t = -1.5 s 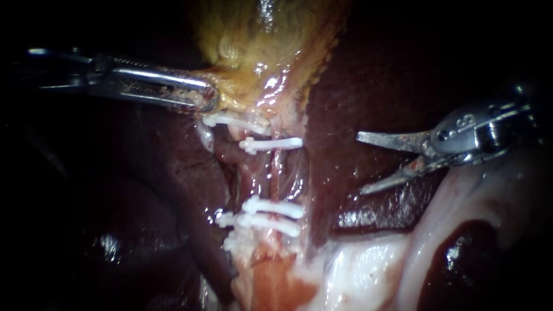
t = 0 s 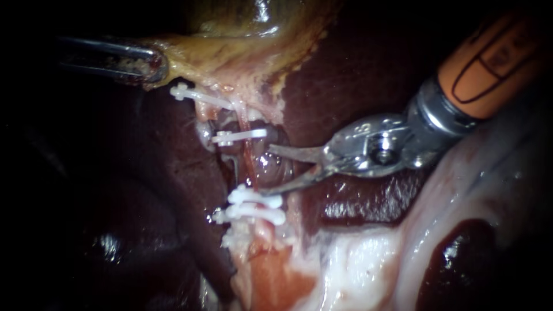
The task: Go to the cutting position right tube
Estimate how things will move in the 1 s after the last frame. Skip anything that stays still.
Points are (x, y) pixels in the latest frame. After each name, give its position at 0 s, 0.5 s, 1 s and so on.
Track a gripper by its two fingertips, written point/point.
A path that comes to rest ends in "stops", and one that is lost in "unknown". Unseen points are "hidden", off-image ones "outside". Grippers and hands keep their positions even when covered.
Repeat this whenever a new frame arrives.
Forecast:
right gripper: (270, 148)/(257, 194) (233, 150)/(219, 182) (207, 145)/(193, 178)

